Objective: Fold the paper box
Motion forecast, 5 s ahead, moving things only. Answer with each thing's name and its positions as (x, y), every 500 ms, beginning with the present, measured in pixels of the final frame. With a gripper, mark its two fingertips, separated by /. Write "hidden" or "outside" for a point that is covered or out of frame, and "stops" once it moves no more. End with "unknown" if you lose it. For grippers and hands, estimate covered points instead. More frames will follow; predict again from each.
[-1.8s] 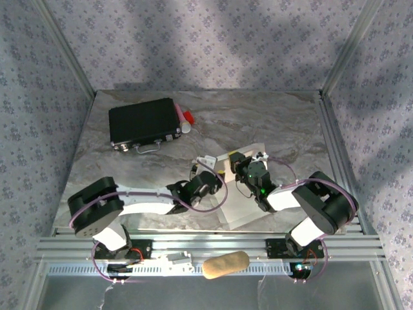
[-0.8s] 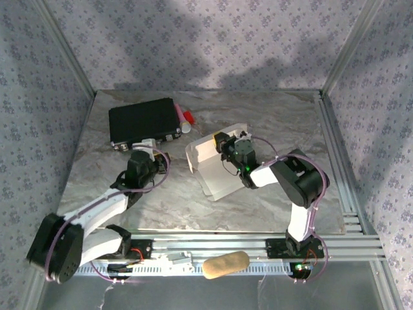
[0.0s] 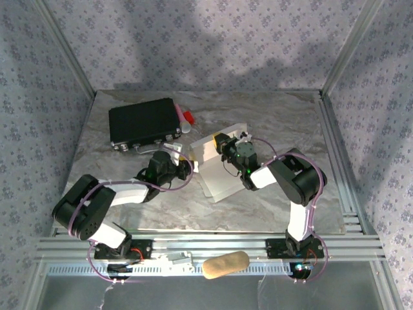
robot's left gripper: (188, 160)/(193, 161) (193, 157)/(198, 159) (194, 154)/(197, 155) (196, 152)/(196, 152) (195, 151)/(198, 151) (195, 151)/(195, 151) (193, 154)/(193, 154) (189, 153)/(189, 153) (191, 145)/(191, 145) stops
robot's right gripper: (214, 135)/(214, 135) (215, 135)/(215, 136) (217, 136)/(217, 136) (219, 135)/(219, 135) (219, 136)/(219, 136) (219, 136)/(219, 136) (217, 138)/(217, 138) (227, 136)/(228, 145) (261, 124)/(264, 133) (254, 123)/(259, 131) (248, 127)/(254, 135)

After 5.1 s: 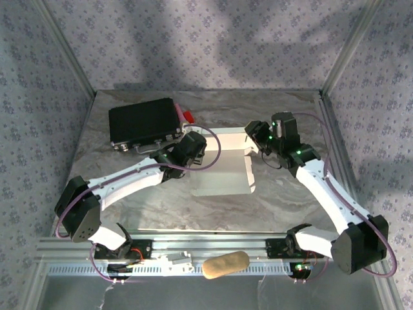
white paper box: (223, 159) (223, 160) (221, 157) (217, 149) (218, 148) (218, 148) (218, 147) (217, 146) stops
robot's left gripper: (194, 145)/(194, 145) (194, 147)/(194, 147) (195, 146)/(195, 146) (188, 136)/(188, 136) (190, 136)/(190, 137) (191, 137)/(191, 137) (191, 137)/(191, 137) (186, 134)/(186, 134) stops
robot's right gripper: (247, 129)/(252, 135) (245, 129)/(248, 132) (254, 134)/(261, 141) (259, 148)/(261, 149) (246, 149)/(252, 152) (243, 140)/(248, 143) (239, 138)/(244, 140) (251, 141)/(257, 145) (244, 148)/(248, 153) (245, 150)/(245, 151) (245, 151)/(245, 152)

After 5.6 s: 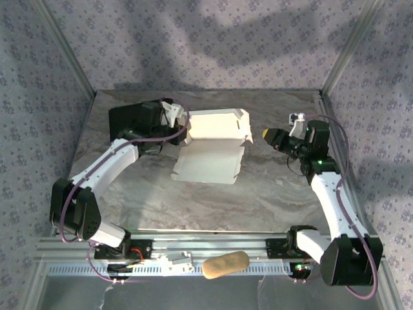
robot's right gripper: (263, 133)/(267, 134) (255, 125)/(258, 125) (247, 126)/(250, 126) (240, 129)/(243, 128) (236, 128)/(241, 126) (234, 127)/(241, 125) (232, 127)/(238, 125) (234, 125)/(238, 124) (238, 124)/(239, 124) stops

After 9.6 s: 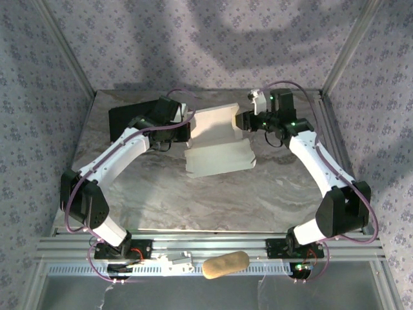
robot's right gripper: (234, 119)/(240, 117) (235, 119)/(244, 116) (236, 120)/(243, 118) (240, 117)/(240, 117) (238, 121)/(241, 120) (241, 118)/(242, 118) (243, 120)/(243, 120) (242, 121)/(248, 121) (240, 125)/(246, 124) (241, 121)/(247, 120) (243, 120)/(244, 120)

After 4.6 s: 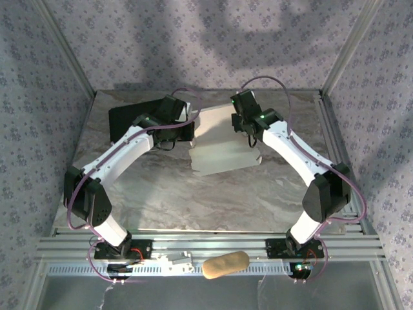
white paper box: (222, 139) (220, 141) (214, 145) (213, 148) stops
robot's left gripper: (191, 134)/(191, 134) (190, 133)/(190, 133) (187, 135)/(189, 135) (188, 135)/(189, 135) (187, 136)/(187, 136) (181, 128)/(190, 129) (180, 132)/(190, 133) (178, 133)/(185, 133) (183, 129)/(189, 131) (190, 129)/(194, 130) (191, 129)/(191, 129)
robot's right gripper: (242, 120)/(246, 120) (243, 123)/(244, 123) (242, 130)/(243, 130) (242, 132)/(243, 132) (241, 135)/(241, 135) stops

